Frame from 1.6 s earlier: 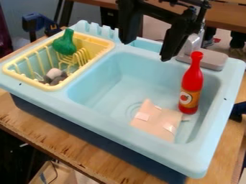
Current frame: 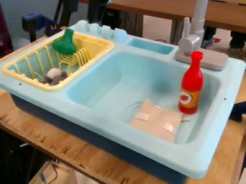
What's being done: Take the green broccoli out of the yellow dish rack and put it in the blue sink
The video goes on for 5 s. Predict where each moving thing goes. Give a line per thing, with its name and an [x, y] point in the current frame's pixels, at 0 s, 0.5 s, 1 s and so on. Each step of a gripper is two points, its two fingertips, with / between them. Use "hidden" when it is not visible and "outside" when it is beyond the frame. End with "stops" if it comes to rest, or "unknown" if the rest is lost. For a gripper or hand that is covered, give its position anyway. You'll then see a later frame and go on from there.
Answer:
green toy broccoli: [65, 43] [65, 43] [65, 43] [65, 44] [65, 44] [75, 31] [85, 18] [102, 30] [121, 75] [117, 100] [110, 104]
black robot gripper: [70, 12]/[93, 23] [62, 20]/[83, 28] [58, 27]/[78, 34] [60, 32]/[78, 37] [64, 36]/[76, 39] [73, 21]/[84, 24] [83, 6]/[93, 9] [100, 17]/[110, 21] [117, 63]/[128, 67] [114, 89]/[124, 93] [106, 95]/[116, 99]

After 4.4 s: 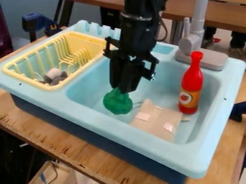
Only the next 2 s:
green toy broccoli: [118, 99] [111, 104] [110, 106] [110, 107] [110, 108]
black robot gripper: [115, 88]/[126, 92] [108, 94]/[118, 98] [97, 75]/[115, 83] [86, 49]/[112, 63] [79, 34]/[111, 51]

